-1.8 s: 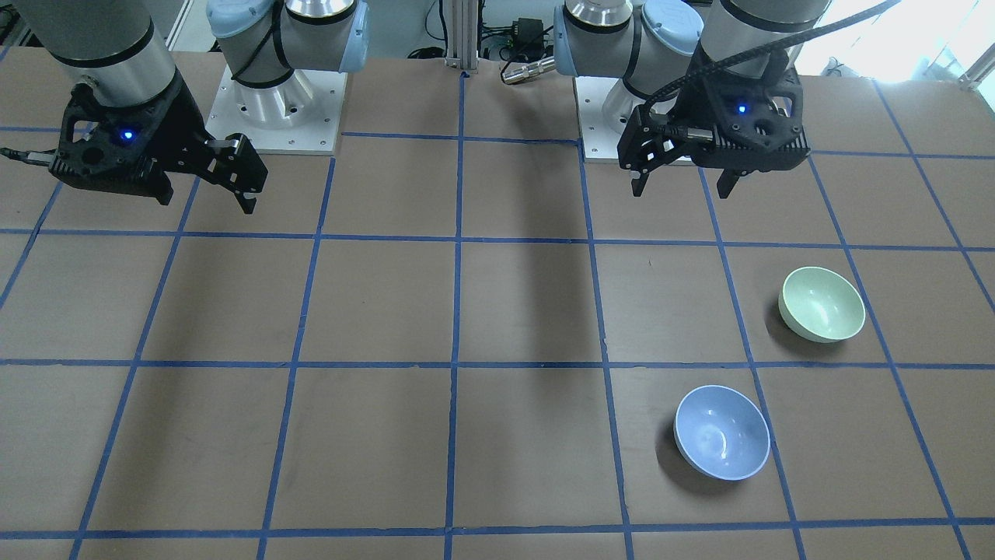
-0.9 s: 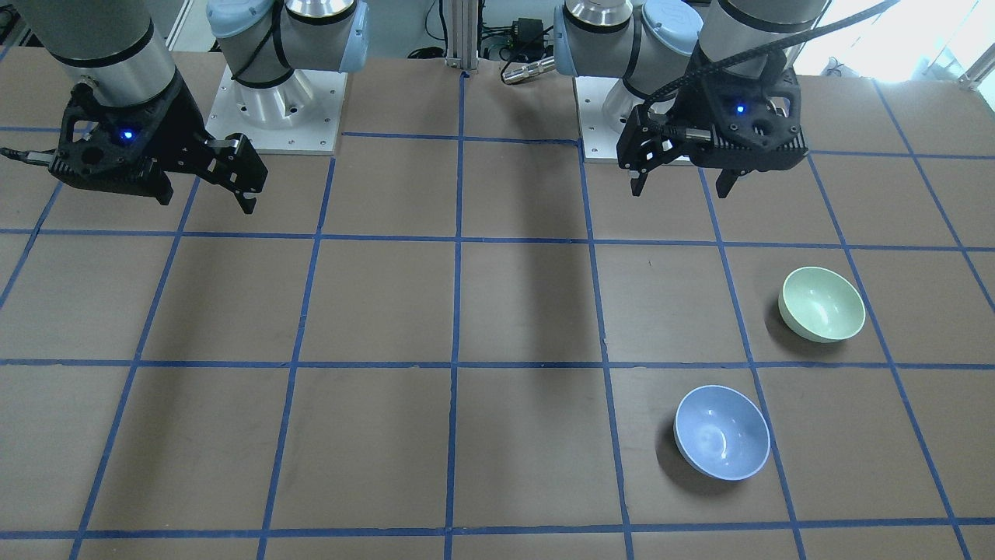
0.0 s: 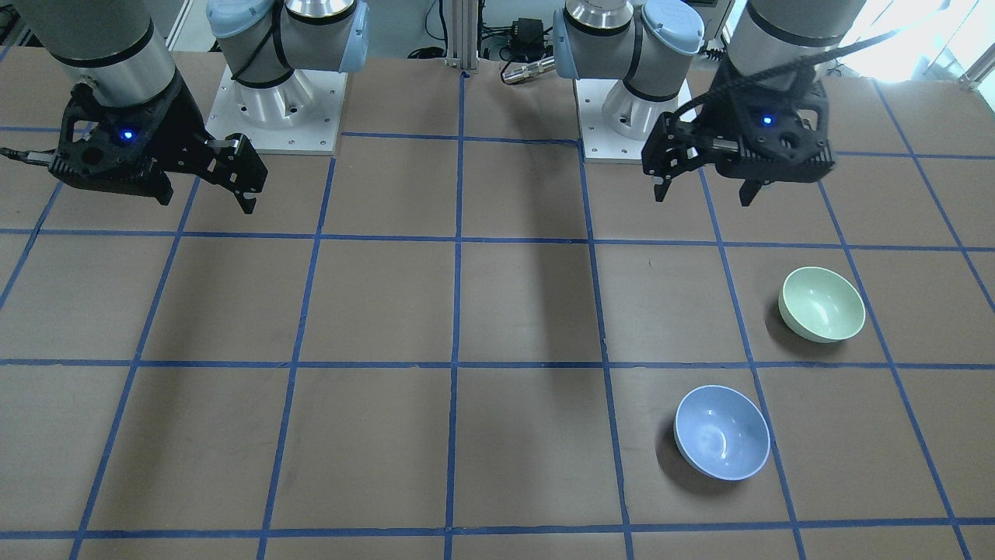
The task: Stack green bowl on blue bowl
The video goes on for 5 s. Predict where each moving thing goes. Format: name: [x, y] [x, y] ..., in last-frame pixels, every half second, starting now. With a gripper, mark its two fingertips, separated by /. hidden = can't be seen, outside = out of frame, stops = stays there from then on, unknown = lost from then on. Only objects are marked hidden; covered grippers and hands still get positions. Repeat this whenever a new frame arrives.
robot's left gripper: [737, 202]/[660, 198] [849, 231]/[780, 223] [903, 256]/[842, 247] [900, 282]/[848, 274] [888, 301]/[843, 291] [865, 309]/[824, 300] [854, 313]/[814, 303] [849, 314]/[811, 305] [836, 315]/[813, 309] [830, 313]/[822, 312] [835, 311]/[831, 310]

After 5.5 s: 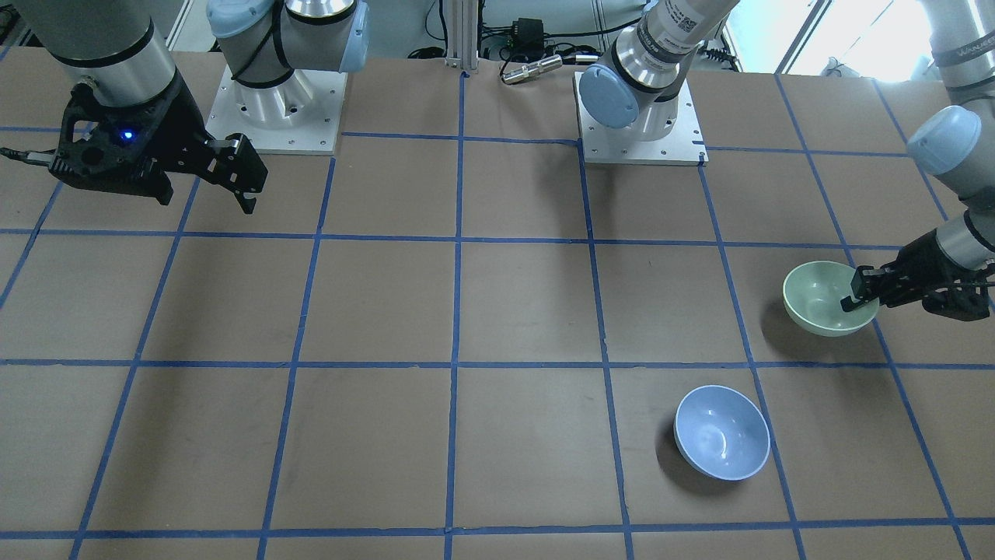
green bowl: [830, 299] [812, 333] [793, 367] [776, 394] [759, 407] [743, 420] [734, 427] [726, 432] stops
robot's left gripper: [846, 310]/[841, 309] [858, 331]/[853, 329] [835, 369]/[830, 368] [784, 405]/[779, 405] [763, 419]/[759, 419] [753, 422]/[748, 422] [758, 423]/[754, 423] [767, 423]/[749, 424] [799, 412]/[758, 416] [801, 381]/[746, 385] [758, 312]/[687, 316]

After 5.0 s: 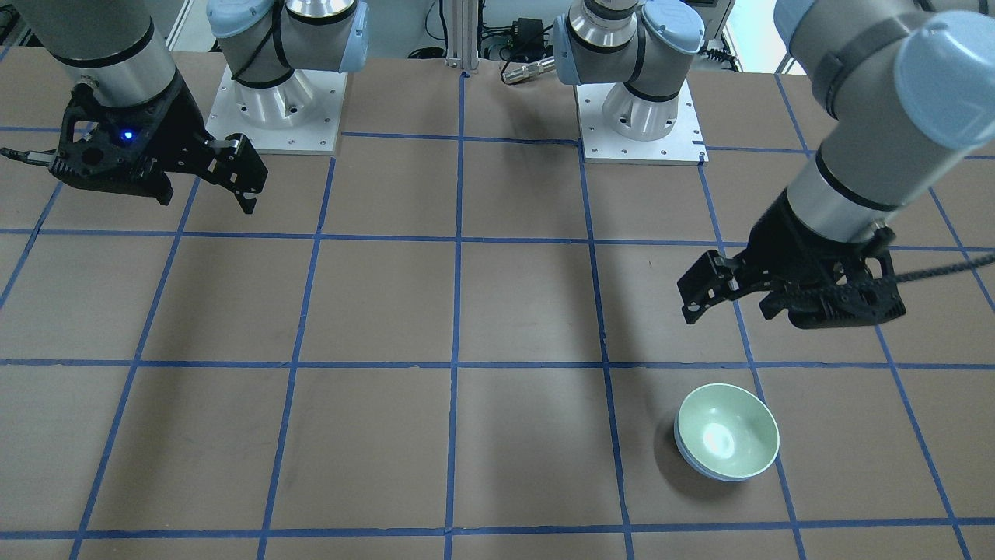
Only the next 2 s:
robot's left gripper: [759, 315]/[689, 319] [738, 249]/[663, 250] [719, 219]/[643, 217] stops

